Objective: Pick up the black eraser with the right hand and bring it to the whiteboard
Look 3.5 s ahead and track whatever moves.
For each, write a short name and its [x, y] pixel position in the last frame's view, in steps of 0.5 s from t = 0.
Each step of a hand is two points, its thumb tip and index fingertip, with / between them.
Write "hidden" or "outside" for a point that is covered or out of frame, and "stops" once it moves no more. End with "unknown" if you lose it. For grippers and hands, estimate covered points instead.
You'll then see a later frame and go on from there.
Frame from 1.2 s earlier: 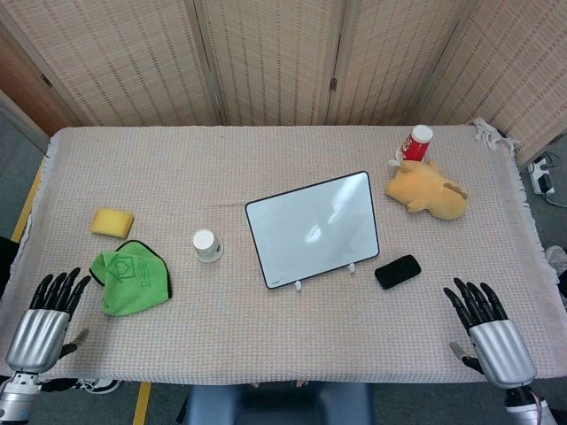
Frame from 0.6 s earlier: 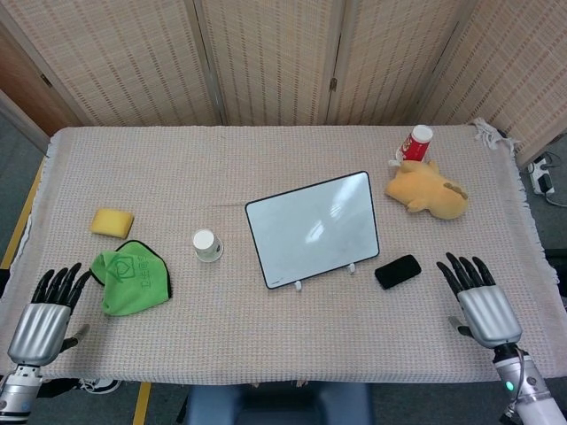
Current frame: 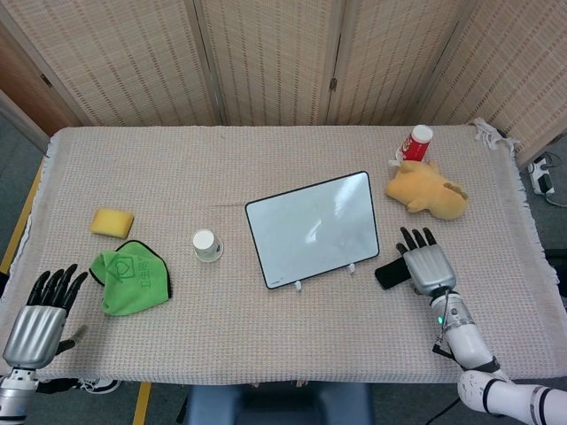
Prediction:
black eraser: [398, 272] [398, 272] [398, 272] [398, 269] [373, 246] [349, 233] [340, 224] [339, 221]
right robot hand: [411, 282]/[398, 244] [401, 281]/[391, 248] [400, 280]/[389, 249] [399, 278]/[388, 246] [380, 259]/[369, 226] [355, 246]/[344, 214] [347, 239]/[336, 205] [346, 236]/[336, 200]

